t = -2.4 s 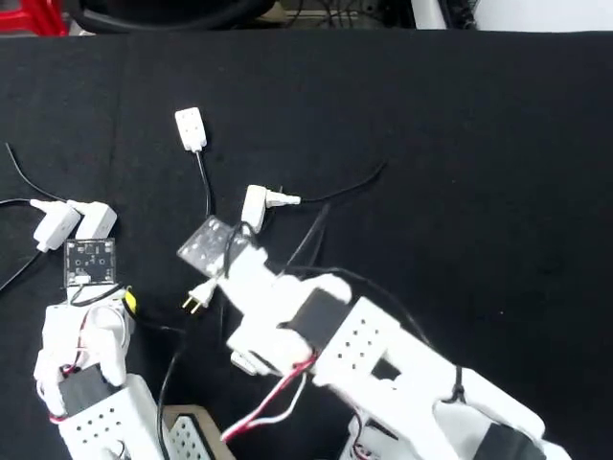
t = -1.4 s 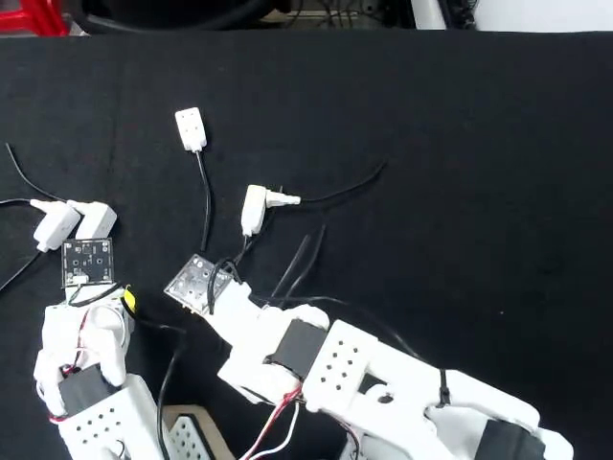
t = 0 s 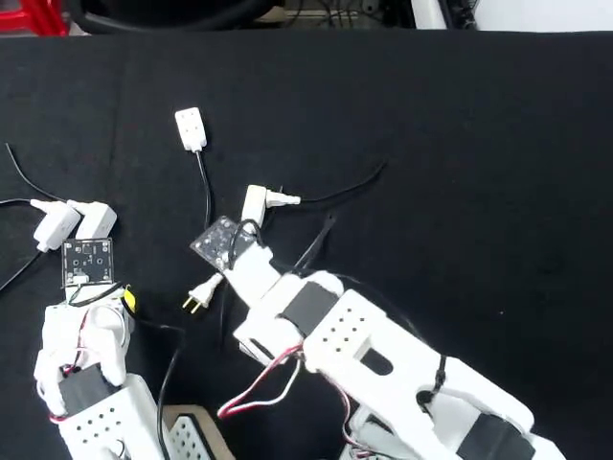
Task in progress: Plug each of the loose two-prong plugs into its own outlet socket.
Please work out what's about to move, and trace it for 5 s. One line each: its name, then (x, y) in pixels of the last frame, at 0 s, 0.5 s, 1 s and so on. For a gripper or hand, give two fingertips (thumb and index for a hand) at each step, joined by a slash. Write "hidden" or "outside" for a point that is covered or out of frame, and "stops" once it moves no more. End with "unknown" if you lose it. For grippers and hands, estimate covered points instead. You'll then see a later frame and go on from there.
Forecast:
left gripper: (128, 287)/(120, 285) (128, 287)/(120, 285) (128, 287)/(120, 285) (128, 287)/(120, 285) (128, 287)/(120, 285) (128, 287)/(120, 285) (128, 287)/(120, 285) (127, 266)/(112, 267) (140, 215)/(112, 220) (185, 151)/(150, 152) (207, 126)/(175, 127)
right gripper: (256, 351)/(279, 335) (255, 351)/(278, 335) (254, 351)/(278, 335) (253, 351)/(278, 335) (259, 359)/(282, 339) (259, 359)/(282, 339) (280, 376)/(299, 351) (318, 301)/(343, 281) (376, 219)/(404, 208) (404, 195)/(431, 189) (390, 209)/(416, 202)

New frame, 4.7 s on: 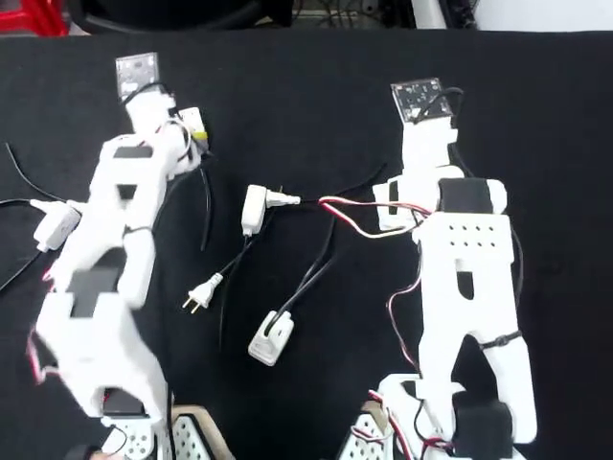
white outlet socket with black cord: (192, 132) (192, 132) (190, 132) hidden hidden (188, 241) (188, 247) hidden hidden hidden hidden
left gripper: (206, 134)/(172, 130) (208, 120)/(176, 125) (203, 131)/(178, 132) (202, 157)/(178, 154) (200, 202)/(177, 194) (198, 243)/(174, 229) (200, 280)/(167, 253) (209, 295)/(178, 268) (220, 300)/(198, 284) stops
right gripper: (398, 203)/(425, 197) (385, 213)/(410, 205) stops
human hand: outside (79, 441)/(150, 434) (94, 439)/(159, 454) outside outside outside outside outside outside outside outside

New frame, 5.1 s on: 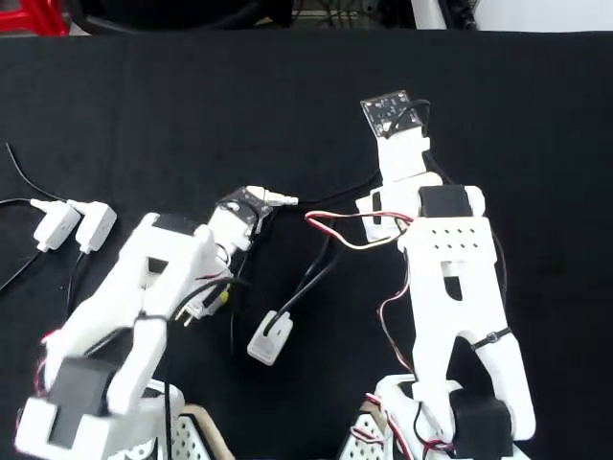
white two-prong plug with black cord: (201, 303) (190, 306) (177, 310) (165, 314) (176, 291) (188, 268) (232, 254) (270, 271) (291, 287) stops
left gripper: (220, 301)/(195, 287) (208, 308)/(185, 295) (193, 318)/(174, 302) (179, 329)/(162, 309) (182, 302)/(166, 289) (184, 275)/(170, 269) (251, 237)/(226, 238) (284, 242)/(262, 247) (295, 266)/(267, 264) (242, 228)/(214, 227) (157, 264)/(138, 261)
right gripper: (384, 215)/(409, 207) (384, 215)/(409, 207) (384, 215)/(409, 207) (384, 215)/(409, 207) (384, 214)/(409, 206) (383, 213)/(408, 205) (388, 228)/(413, 218) (421, 257)/(444, 242) (409, 267)/(433, 251) (344, 271)/(370, 255) (283, 285)/(309, 271)

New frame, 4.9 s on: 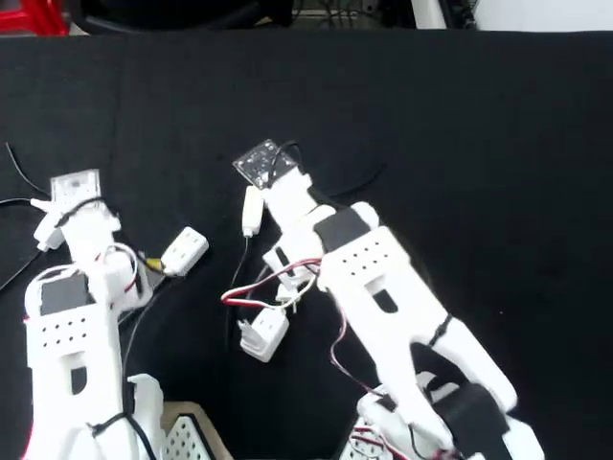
white two-prong plug with black cord: (290, 288) (284, 288) (303, 297) (316, 301) (310, 287) (294, 260) (320, 263) (354, 294) (369, 301) (358, 298) (360, 296)
left gripper: (159, 261)/(138, 259) (151, 276)/(137, 272) (148, 275)/(135, 271) (147, 275)/(134, 271) (149, 273)/(136, 270) (153, 270)/(140, 267) stops
right gripper: (284, 283)/(311, 267) (276, 295)/(300, 284) (295, 303)/(313, 291) (308, 308)/(324, 295) (299, 294)/(315, 280) (277, 269)/(294, 251) (311, 276)/(323, 256) (353, 306)/(359, 287) (363, 310)/(370, 292) (353, 308)/(361, 289) (355, 307)/(365, 288)

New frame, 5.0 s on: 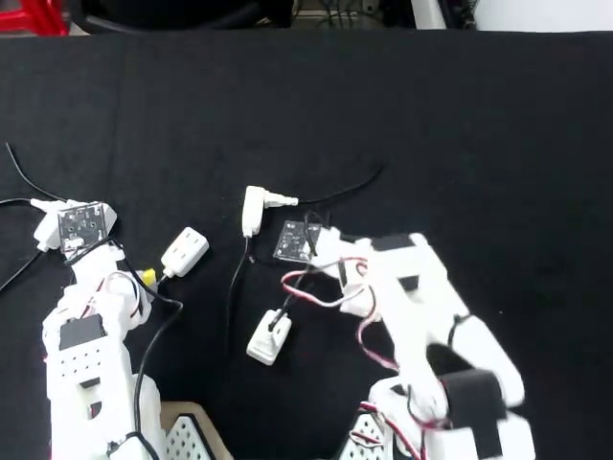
white two-prong plug with black cord: (360, 296) (355, 290) (351, 262) (347, 233) (327, 222) (332, 251) (348, 287) (350, 291) (352, 294) (355, 296) (358, 296)
right gripper: (355, 307)/(365, 288) (351, 301)/(363, 285) (342, 272)/(357, 257) (332, 243)/(350, 229) (308, 219)/(330, 206) (318, 253)/(338, 241) (341, 294)/(358, 282) (342, 297)/(359, 285) (344, 301)/(360, 288) (346, 303)/(362, 290) (350, 302)/(366, 289)

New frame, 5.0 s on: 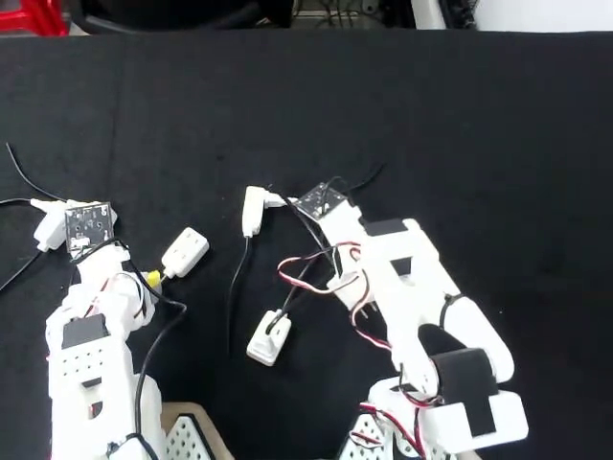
white two-prong plug with black cord: (358, 296) (321, 284) (284, 272) hidden hidden hidden hidden hidden (374, 265) (372, 292) (378, 296)
left gripper: (158, 272)/(145, 268) (169, 240)/(141, 240) (180, 209)/(137, 213) (210, 223)/(166, 220) (246, 248)/(202, 236) (223, 255)/(186, 245) (187, 258)/(157, 253) (172, 264)/(145, 262) (183, 274)/(155, 273) stops
right gripper: (350, 302)/(366, 289) (310, 292)/(326, 276) (271, 282)/(287, 263) (260, 285)/(274, 266) (255, 291)/(268, 273) (247, 295)/(257, 277) (239, 299)/(245, 280) (286, 283)/(297, 266) (362, 273)/(380, 262) (362, 292)/(379, 281) (367, 291)/(384, 281)

